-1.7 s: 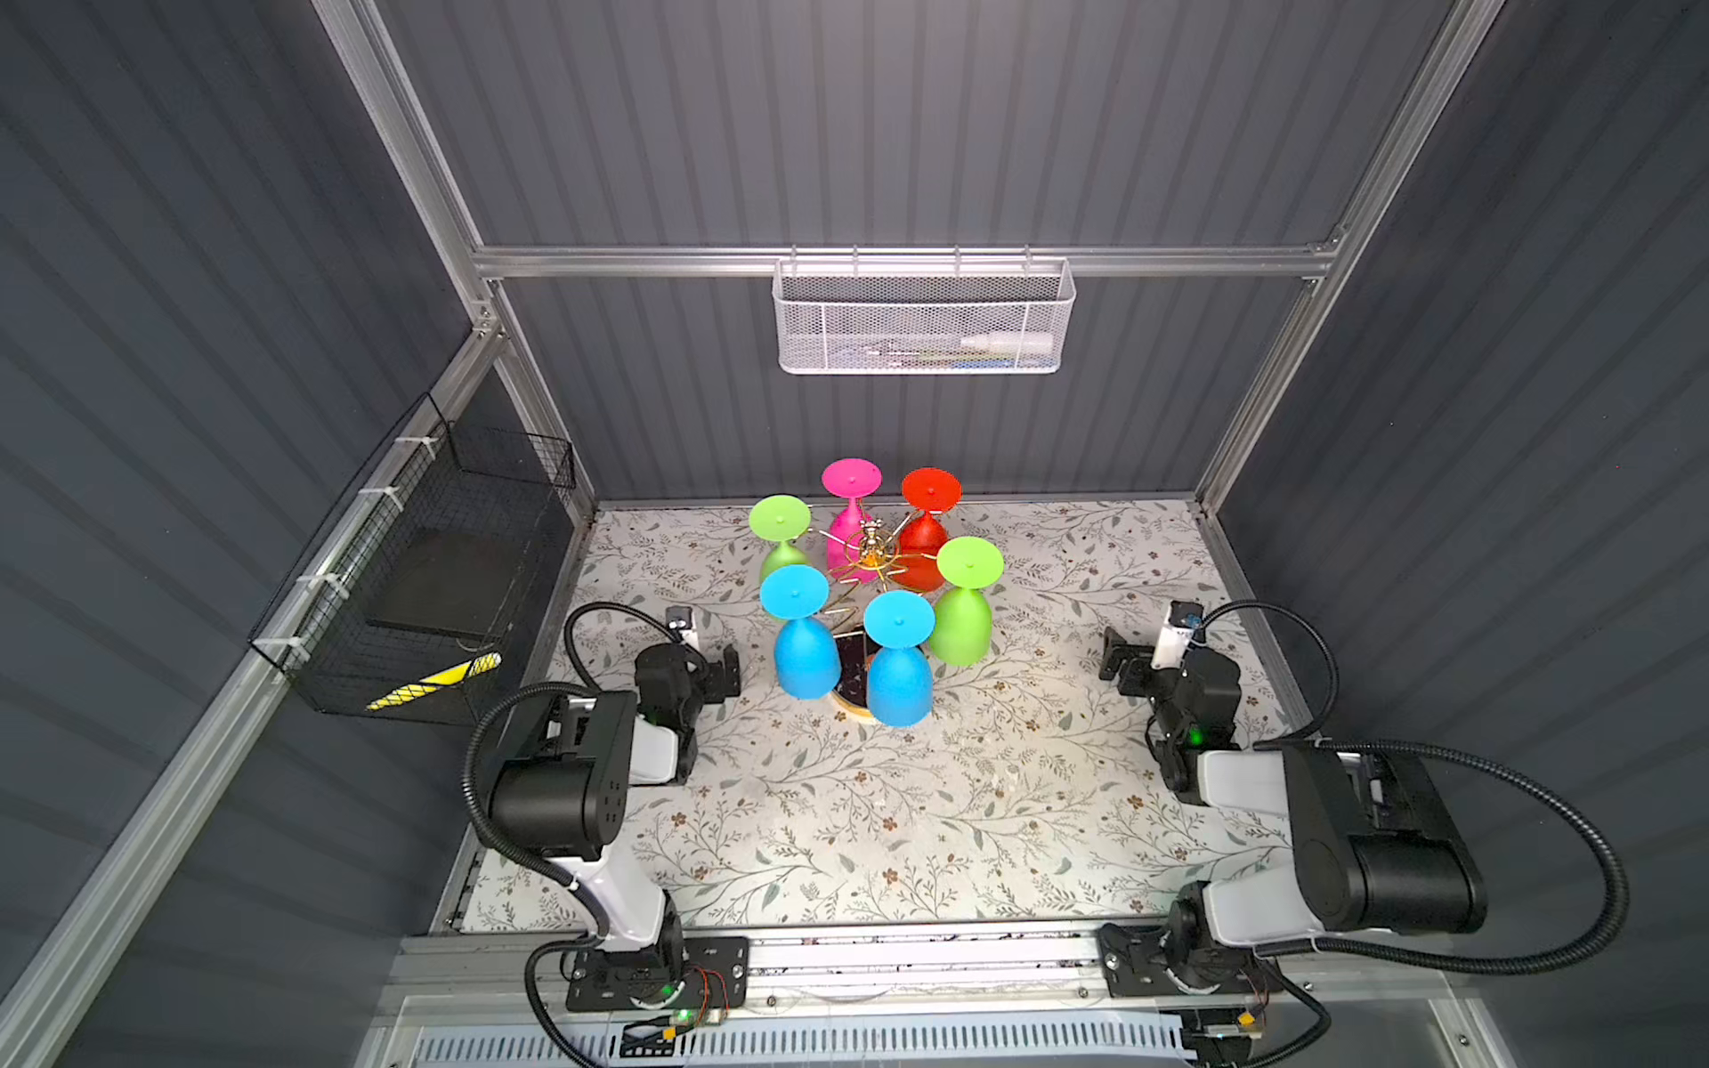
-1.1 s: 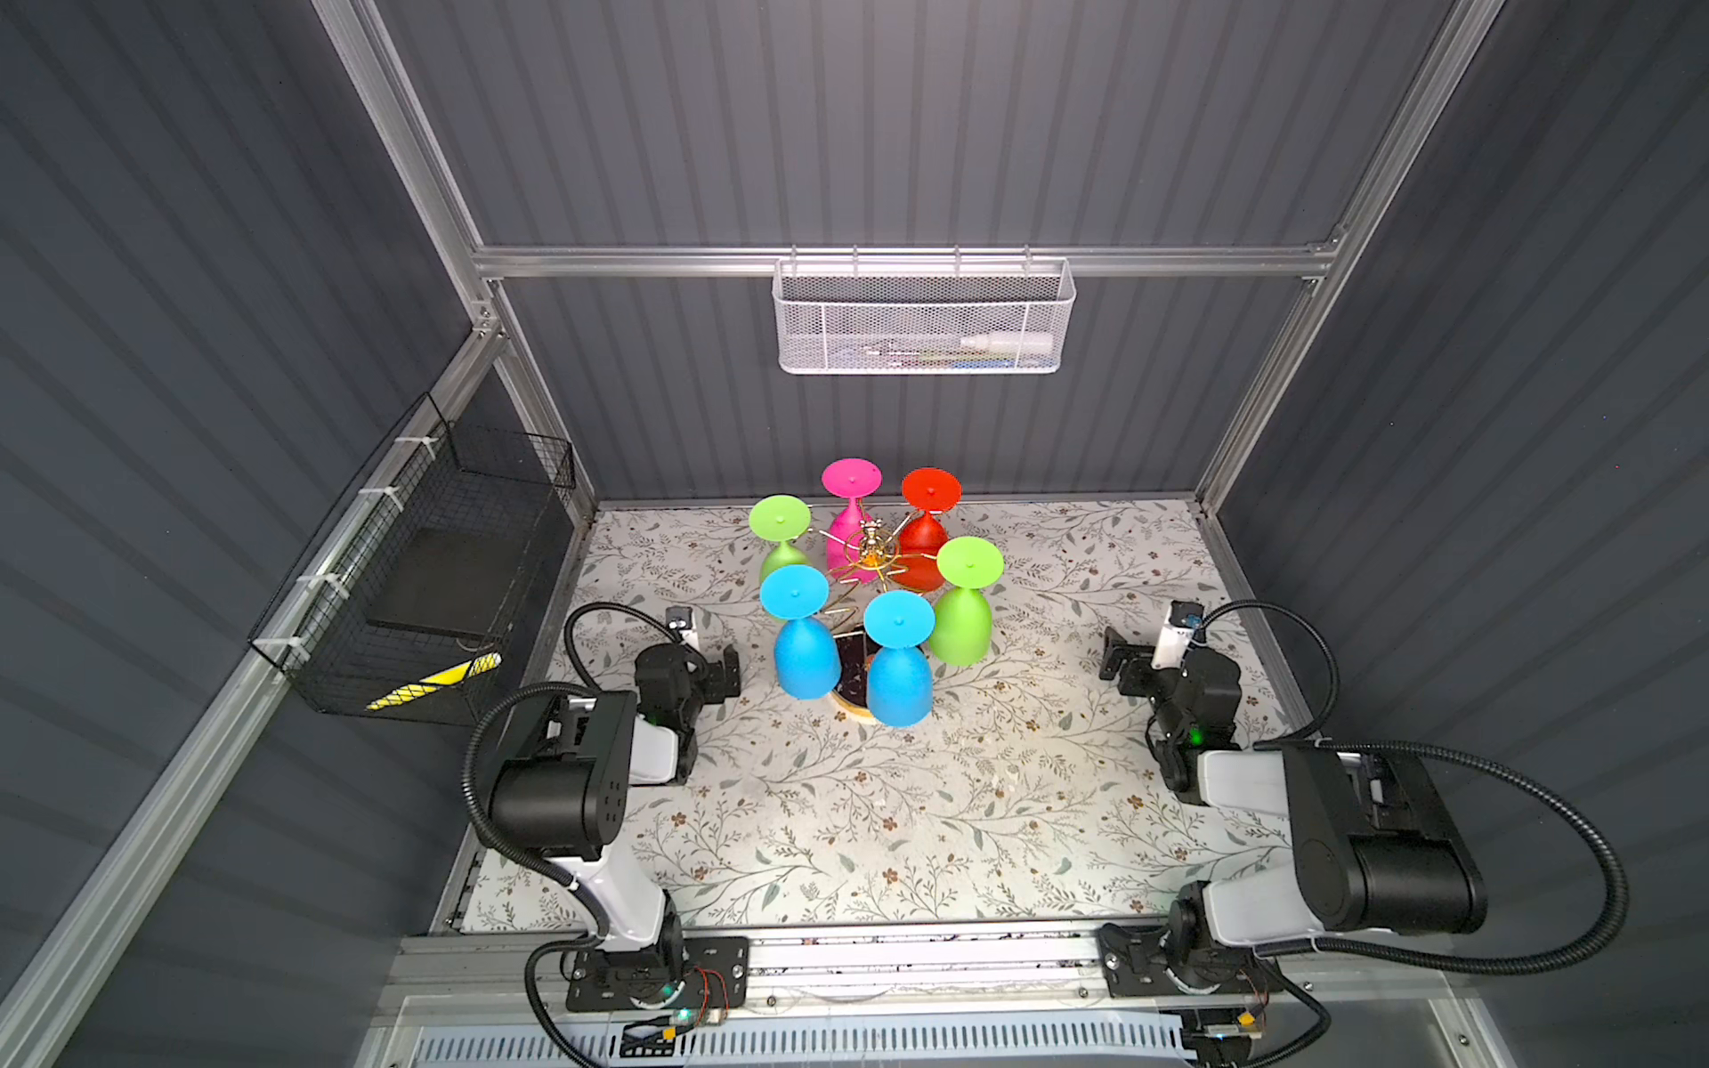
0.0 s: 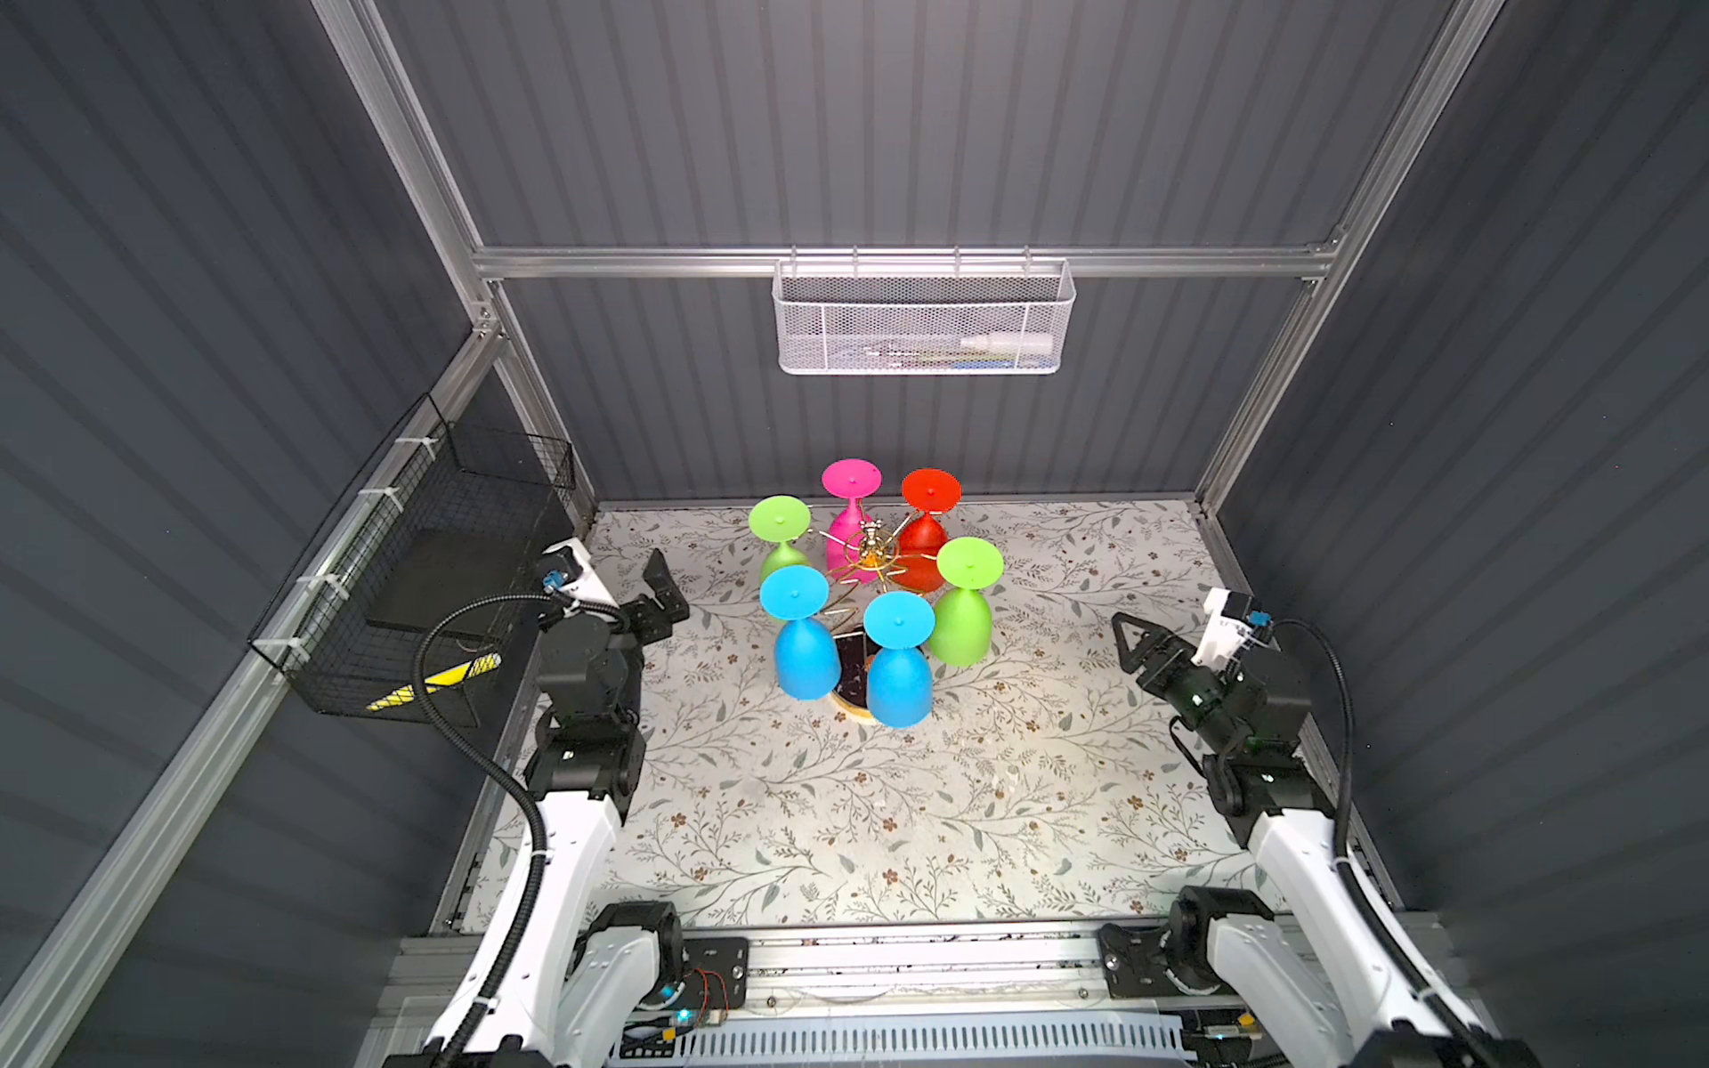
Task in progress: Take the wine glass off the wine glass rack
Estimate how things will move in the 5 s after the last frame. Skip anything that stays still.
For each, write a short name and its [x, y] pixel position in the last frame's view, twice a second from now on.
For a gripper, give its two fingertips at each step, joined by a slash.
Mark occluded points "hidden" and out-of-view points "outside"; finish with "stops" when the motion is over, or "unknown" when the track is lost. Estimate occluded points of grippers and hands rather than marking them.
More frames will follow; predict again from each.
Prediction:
robot's right gripper: [1117, 615]/[1146, 630] [1105, 604]/[1123, 615] [1018, 579]/[1030, 590] [995, 558]/[1004, 569] [993, 555]/[996, 562] [994, 557]/[994, 557] [993, 555]/[993, 555] [980, 545]/[980, 545] stops

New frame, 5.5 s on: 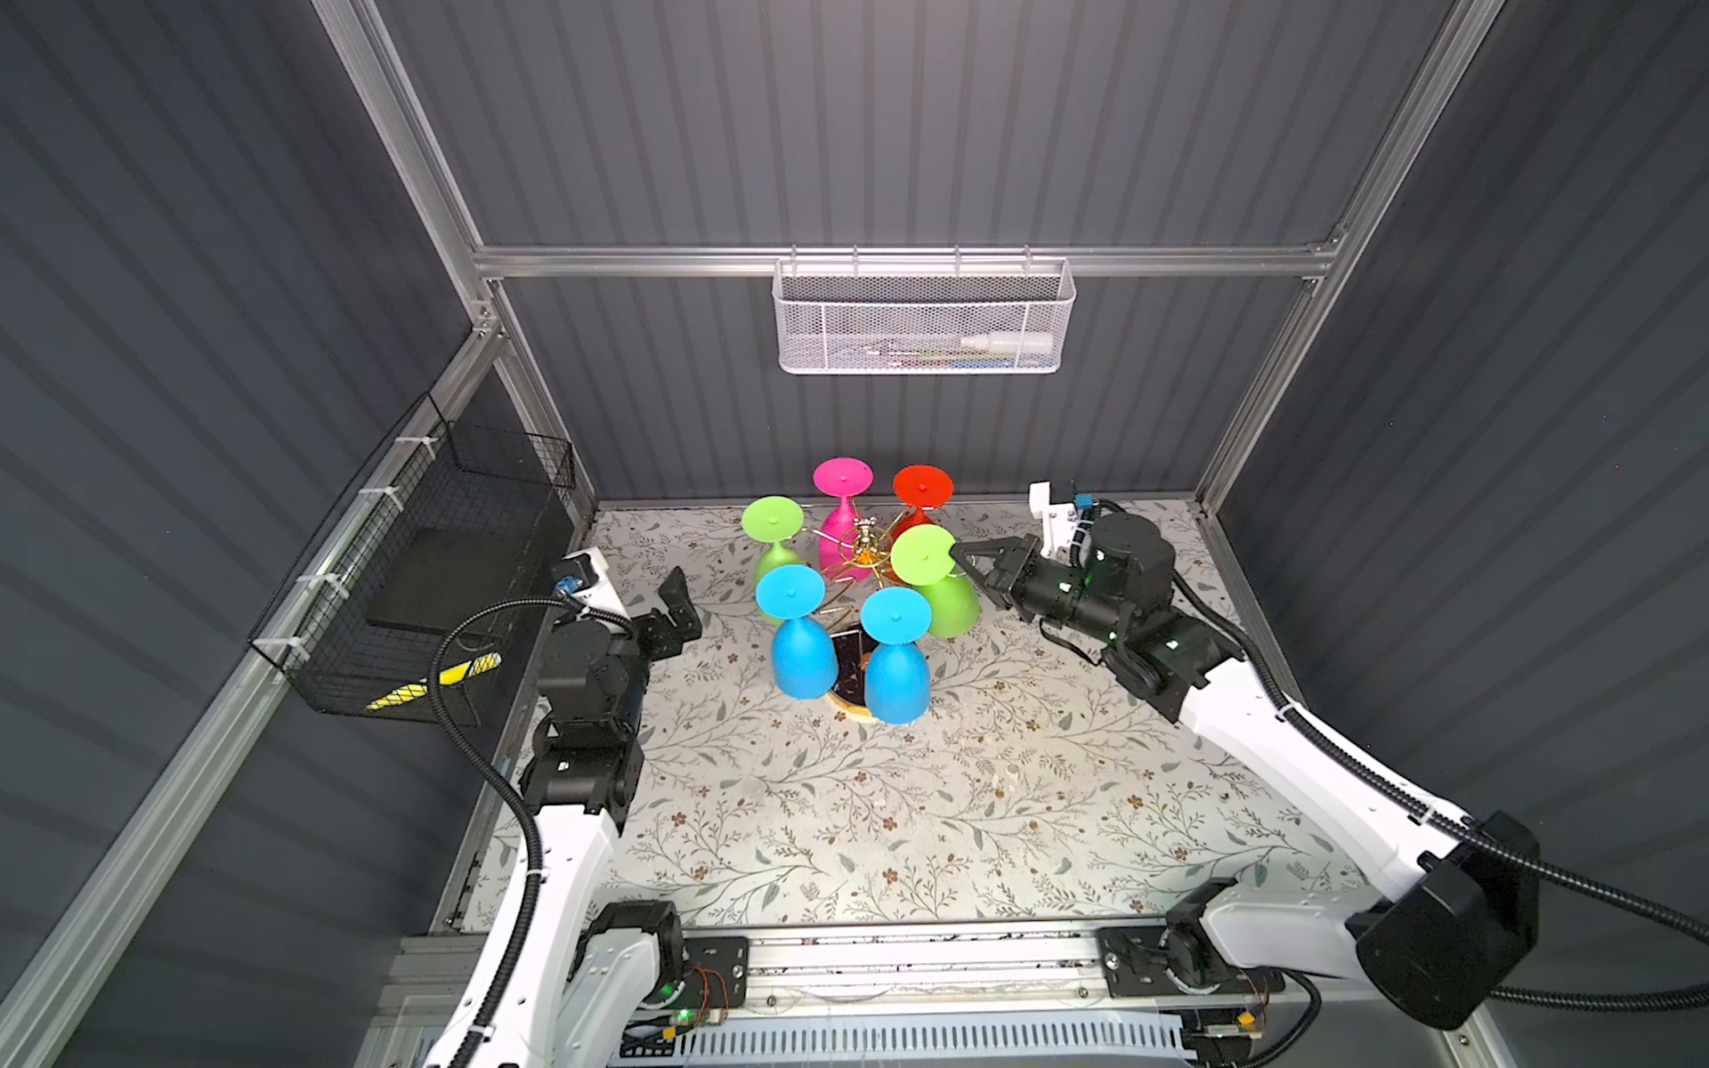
green wine glass: [937, 582] [935, 586] [973, 587] [1015, 590] [1019, 529] [1004, 510] [977, 519] [961, 533] [950, 543] [944, 541] [927, 523]
robot's left gripper: [605, 592]/[678, 572] [605, 592]/[677, 572] [608, 596]/[680, 576] [624, 569]/[696, 572] [701, 509]/[759, 545] [864, 519]/[911, 579] [896, 515]/[951, 580] [897, 510]/[954, 575] [900, 504]/[959, 572] [902, 504]/[956, 562] [881, 512]/[932, 562]
robot's right gripper: [952, 545]/[952, 546] [957, 555]/[957, 555] [981, 569]/[981, 569] [1043, 570]/[1043, 570] [1079, 515]/[1079, 515] [1041, 495]/[1041, 495] [1030, 506]/[1030, 506] [1016, 521]/[1016, 521] [1006, 536]/[1006, 536] [1007, 537]/[1007, 537] [1022, 537]/[1026, 534]

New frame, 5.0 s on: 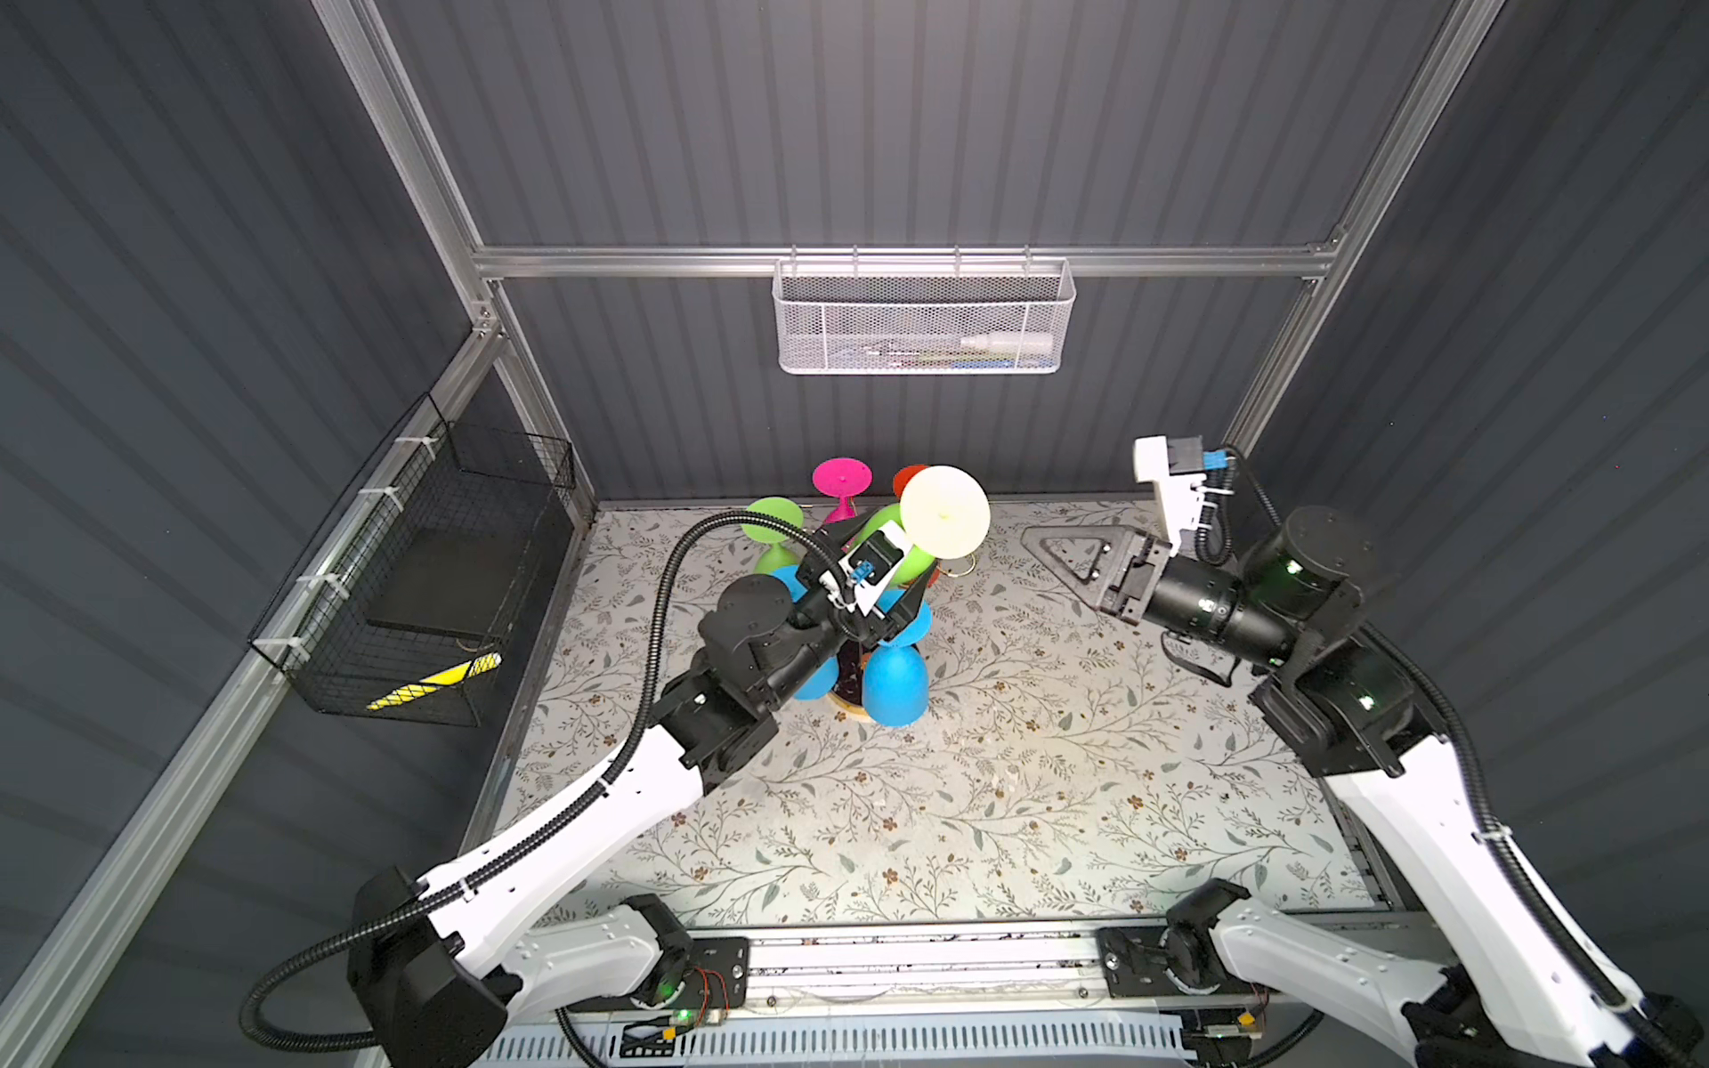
green wine glass: [927, 523] [915, 513] [914, 534] [915, 554] [916, 557] [914, 560] [908, 555] [917, 549] [934, 548] [926, 570] [913, 578]
robot's left gripper: [880, 512]/[932, 562] [860, 519]/[914, 563] [865, 575]/[912, 617] [865, 596]/[910, 638] [866, 593]/[911, 636] [867, 592]/[912, 636] [861, 574]/[910, 622] [813, 543]/[881, 611] [777, 530]/[845, 581] [830, 534]/[886, 582] [852, 546]/[866, 558]
robot's right gripper: [1023, 537]/[1027, 534] [1072, 519]/[1105, 501] [1007, 552]/[1044, 500] [956, 545]/[990, 489] [933, 533]/[955, 496] [942, 519]/[953, 501] [965, 495]/[967, 492] [987, 490]/[988, 489] [1027, 494]/[1027, 493] [1011, 508]/[1012, 507] [995, 518]/[996, 517]

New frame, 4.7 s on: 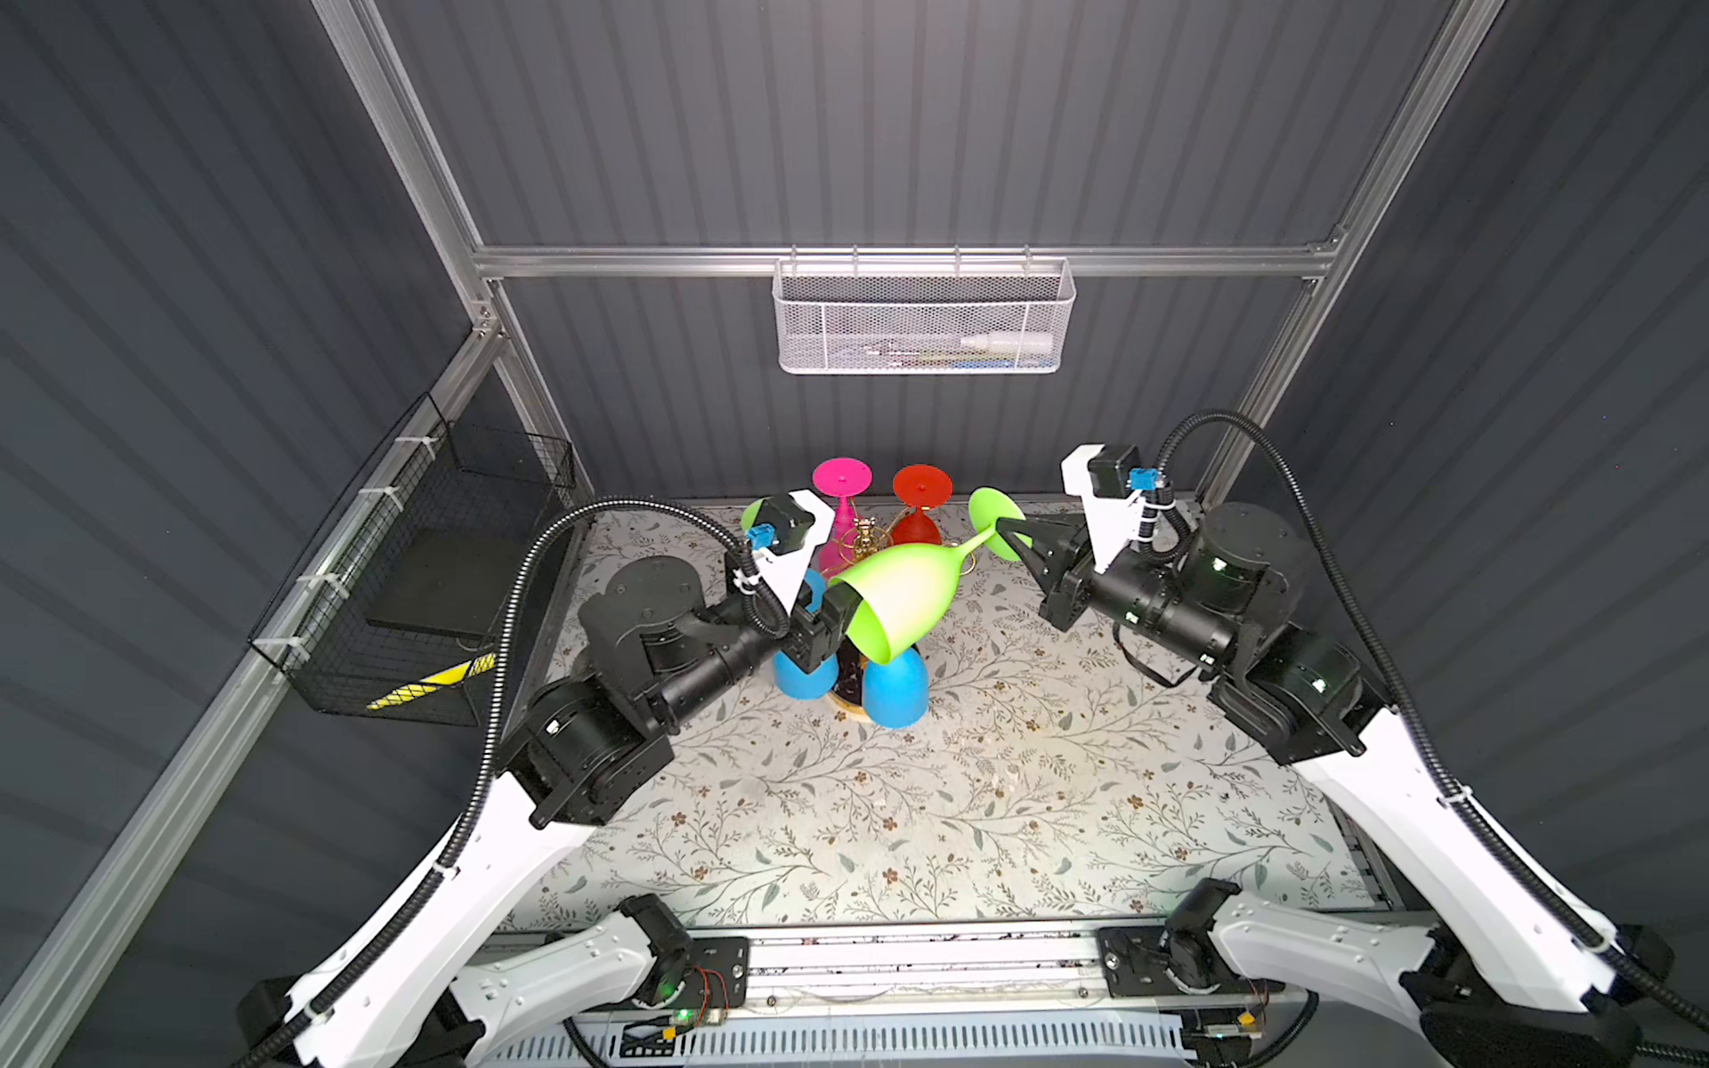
green wine glass: [913, 582] [884, 564] [774, 517] [679, 506] [672, 540] [669, 566] [681, 589] [681, 595] [695, 575] [698, 580] [699, 590]
robot's left gripper: [836, 534]/[879, 570] [859, 553]/[861, 555] [772, 515]/[774, 516] [613, 519]/[616, 519] [618, 571]/[621, 571] [620, 566]/[623, 566] [646, 586]/[648, 587] [647, 589]/[649, 590] [663, 565]/[665, 565] [667, 579]/[668, 579] [660, 586]/[678, 586]
robot's right gripper: [999, 518]/[1000, 517] [986, 520]/[993, 514] [981, 539]/[1032, 496] [1023, 560]/[1088, 524] [1032, 580]/[1097, 550] [1032, 602]/[1095, 571] [1029, 621]/[1090, 592] [1013, 627]/[1073, 598] [1014, 632]/[1074, 604] [1012, 642]/[1070, 617] [1019, 648]/[1077, 624]

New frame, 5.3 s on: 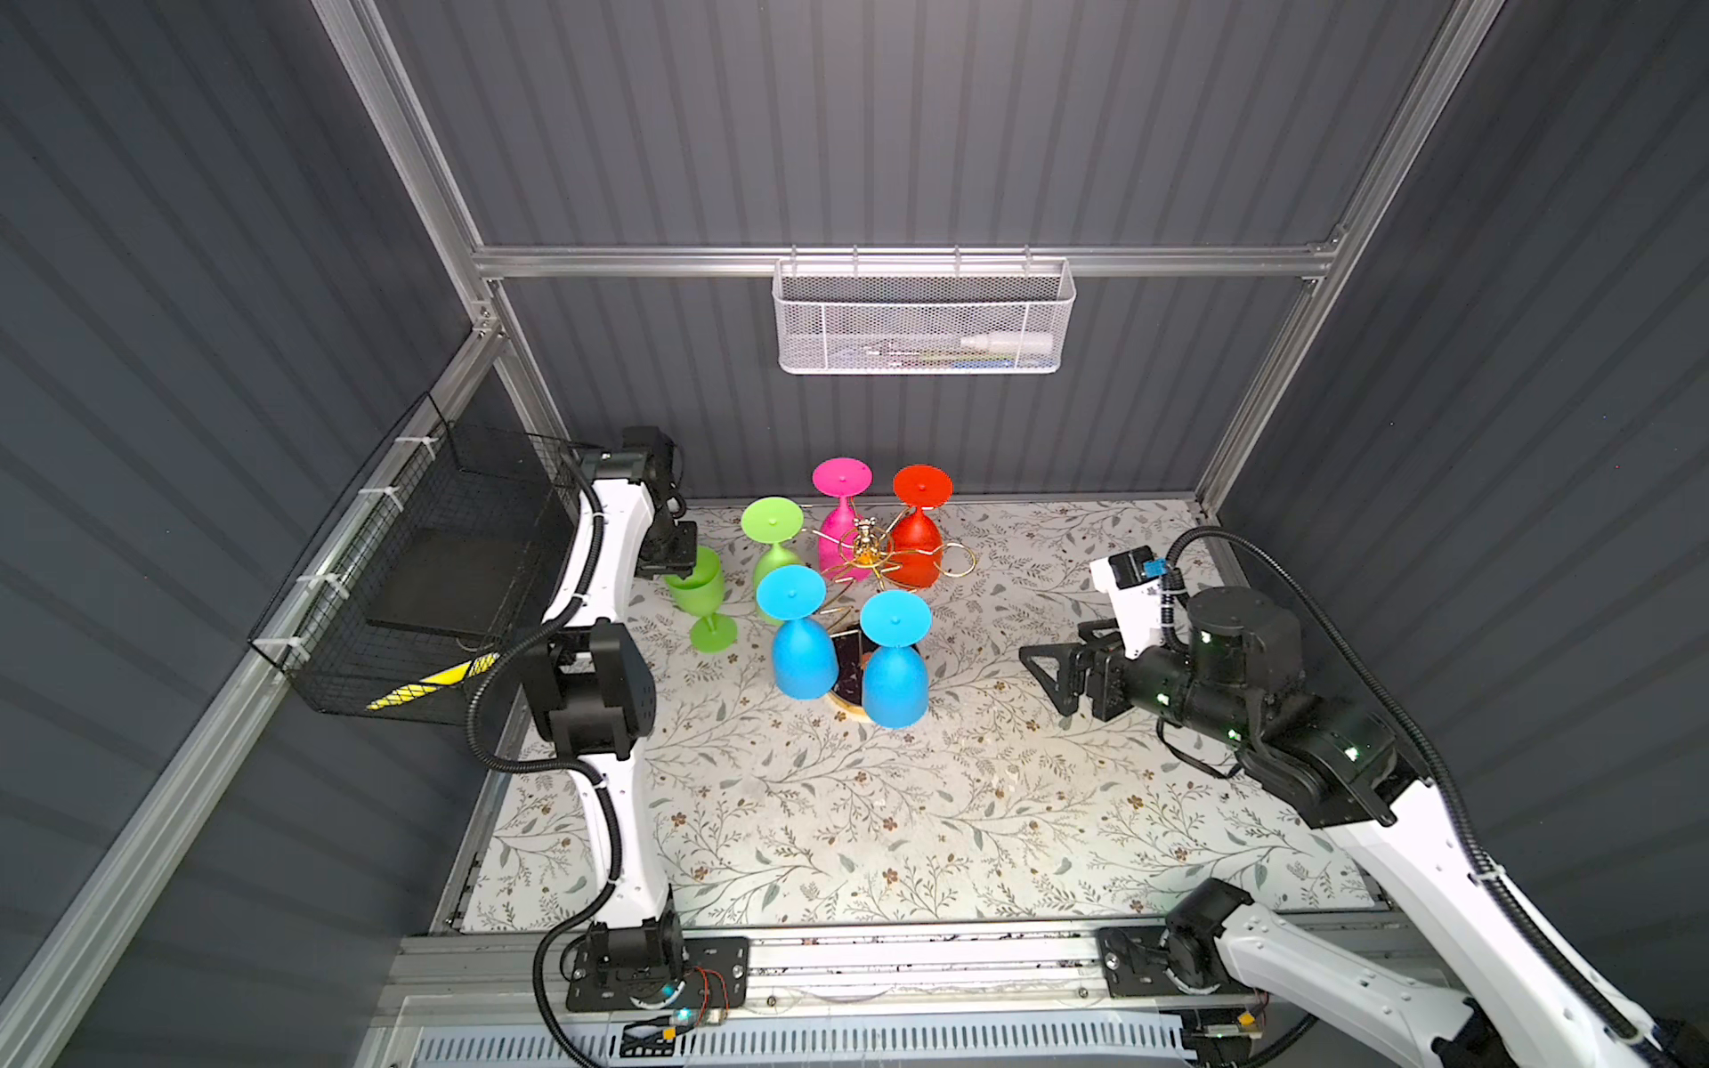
robot's left gripper: [651, 576]/[681, 575] [636, 534]/[680, 531] [591, 508]/[663, 505] [699, 567]/[732, 562] [715, 624]/[742, 620] [722, 563]/[747, 558] [821, 537]/[853, 542] [835, 644]/[875, 650] [846, 636]/[883, 637] [864, 634]/[890, 634] [870, 633]/[894, 632]
robot's right gripper: [1018, 649]/[1073, 626] [1001, 643]/[1036, 628] [976, 637]/[997, 635] [1008, 630]/[1049, 625] [1024, 621]/[1077, 614] [1027, 614]/[1083, 608] [1031, 612]/[1090, 606] [1047, 613]/[1114, 606] [1062, 620]/[1129, 612] stops

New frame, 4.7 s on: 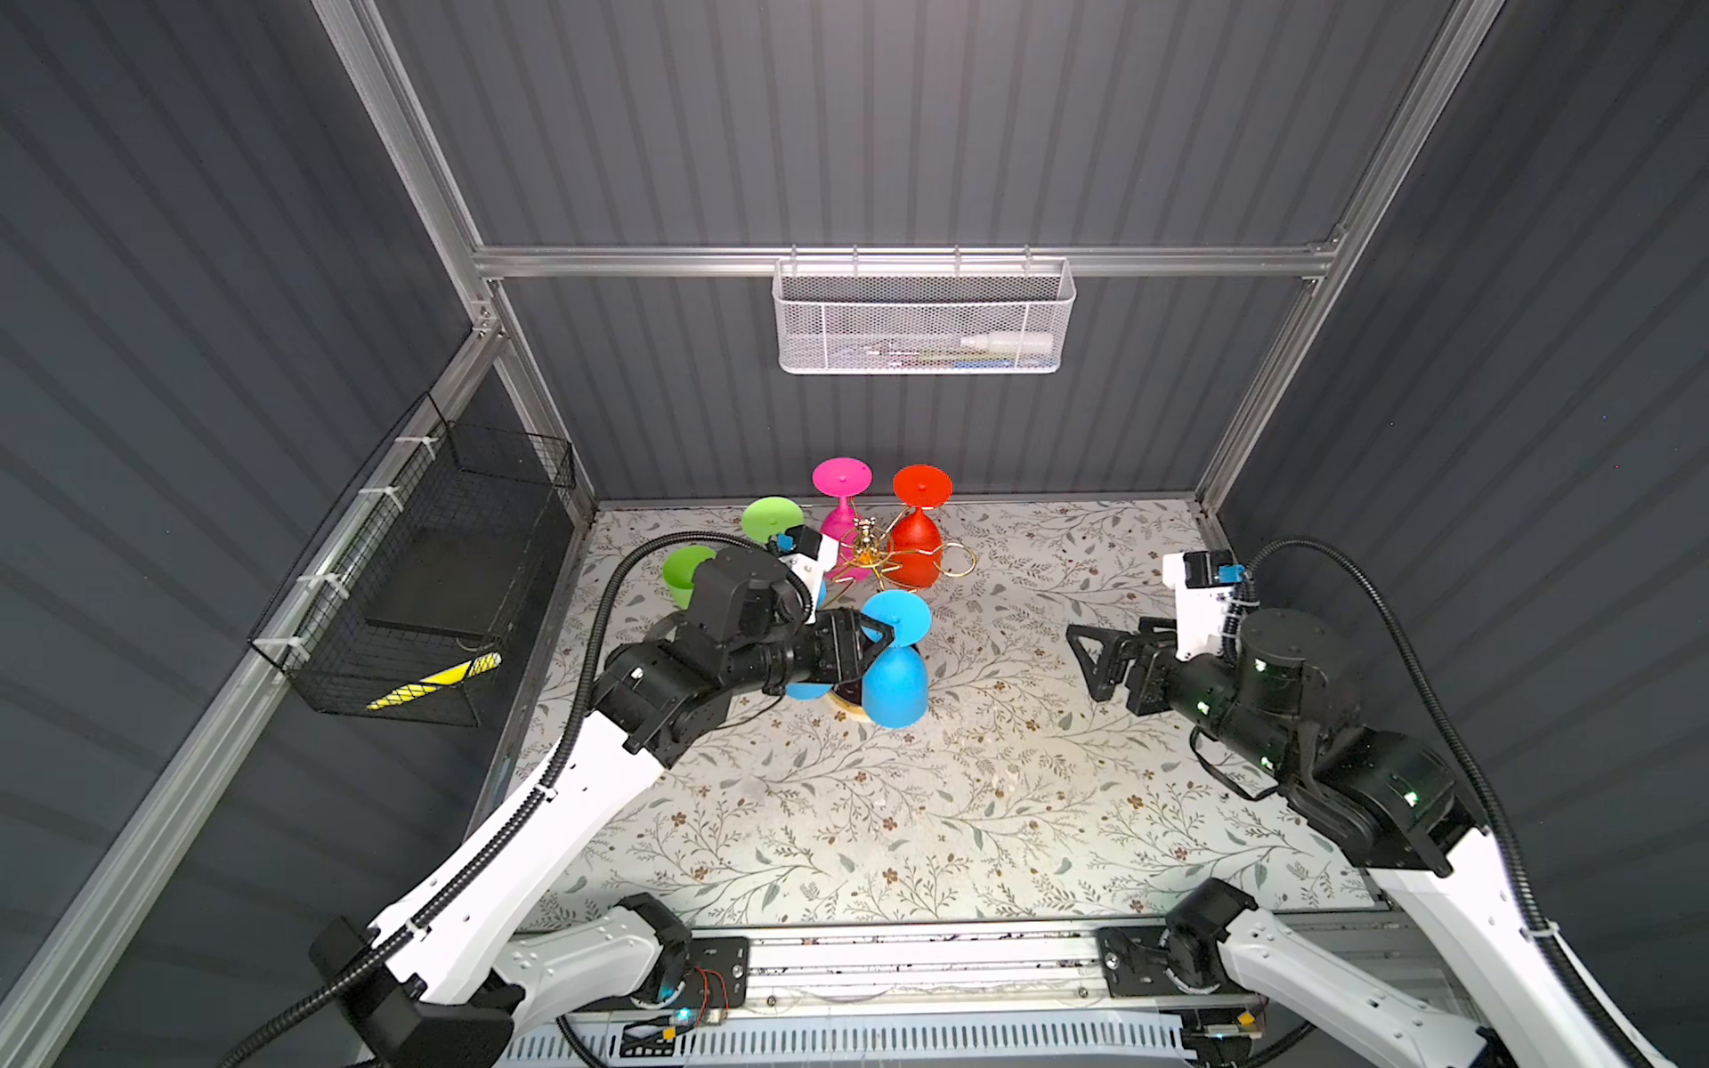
blue wine glass: [897, 659] [895, 657] [899, 656] [905, 654] [904, 653] [903, 652] [903, 651] [903, 649] [897, 639] [891, 629] [888, 623]

